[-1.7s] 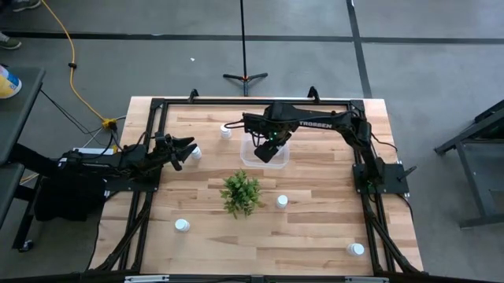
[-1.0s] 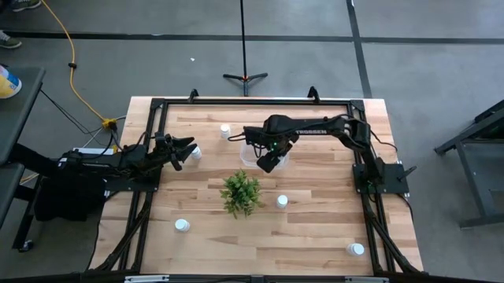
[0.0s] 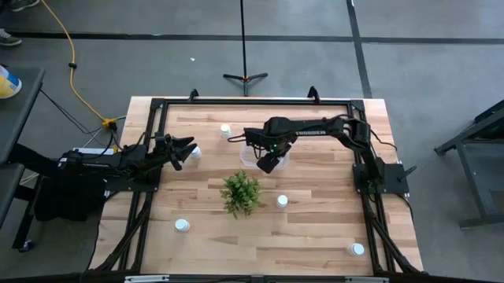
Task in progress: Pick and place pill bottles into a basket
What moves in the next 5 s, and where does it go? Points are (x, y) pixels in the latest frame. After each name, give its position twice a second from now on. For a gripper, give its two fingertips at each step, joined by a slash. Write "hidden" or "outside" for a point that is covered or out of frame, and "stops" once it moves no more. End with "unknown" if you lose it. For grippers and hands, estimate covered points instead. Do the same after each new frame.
robot's right gripper: (276, 161)/(281, 155) (277, 162)/(282, 156) (276, 164)/(282, 157) (276, 165)/(283, 156) (276, 165)/(283, 156) (270, 160)/(278, 150) (260, 152)/(267, 141) (244, 156)/(248, 143) (222, 155)/(227, 142) (210, 135)/(216, 120) (202, 141)/(207, 127)

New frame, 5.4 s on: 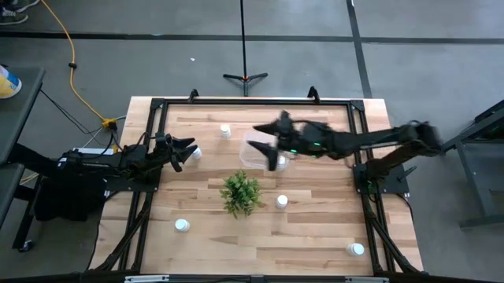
robot's left gripper: (195, 139)/(197, 146) (195, 139)/(197, 147) (194, 139)/(198, 147) (186, 128)/(188, 138) (177, 120)/(182, 132) (183, 139)/(189, 149) (192, 147)/(196, 159) (190, 145)/(197, 155) (190, 144)/(197, 153) (191, 134)/(200, 142) (189, 140)/(201, 150)
robot's right gripper: (250, 141)/(255, 128) (300, 152)/(301, 140) (315, 152)/(316, 145) stops

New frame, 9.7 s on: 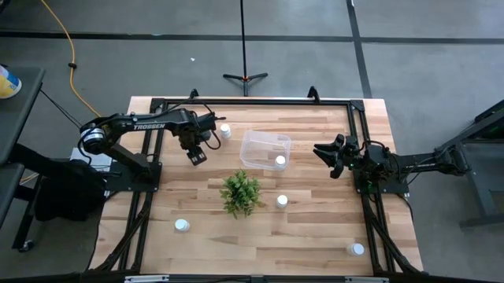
white pill bottle: hidden hidden hidden (210, 148) (220, 142) (231, 139) (243, 141) (250, 135) (257, 130) (259, 133) (260, 138)
robot's left gripper: (191, 148)/(195, 155) (187, 149)/(192, 157) (188, 150)/(192, 158) (204, 140)/(208, 147) (213, 135)/(218, 142) (224, 133)/(228, 140) (237, 136)/(240, 142) (245, 130)/(248, 136) (250, 123)/(254, 131) (249, 127)/(252, 136) (249, 133)/(252, 142)

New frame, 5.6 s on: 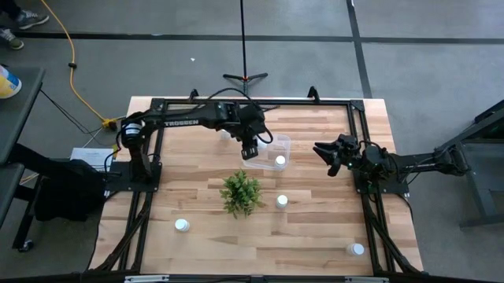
white pill bottle: (261, 143) (262, 150) (258, 154) (252, 157) (249, 159) (249, 159) (249, 159) (246, 160) (244, 160) stops
robot's left gripper: (255, 136)/(257, 145) (259, 146)/(261, 155) (255, 146)/(256, 155) (249, 149)/(249, 158) (247, 150)/(247, 160) (248, 151)/(247, 160) (249, 152)/(247, 161) (247, 153)/(244, 162) (243, 152)/(240, 161) stops

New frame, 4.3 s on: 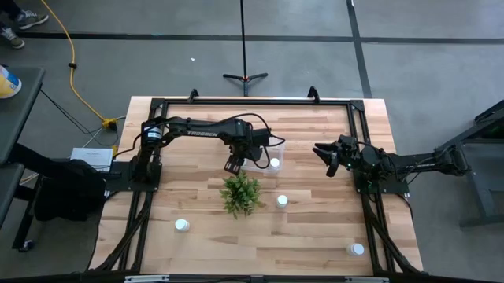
robot's left gripper: (242, 152)/(239, 161) (242, 152)/(238, 162) (242, 151)/(238, 163) (240, 145)/(234, 163) (239, 145)/(233, 162) (242, 141)/(236, 158) (267, 141)/(265, 159) (290, 149)/(286, 164) (302, 146)/(298, 161) (306, 143)/(304, 156) (291, 140)/(290, 154)

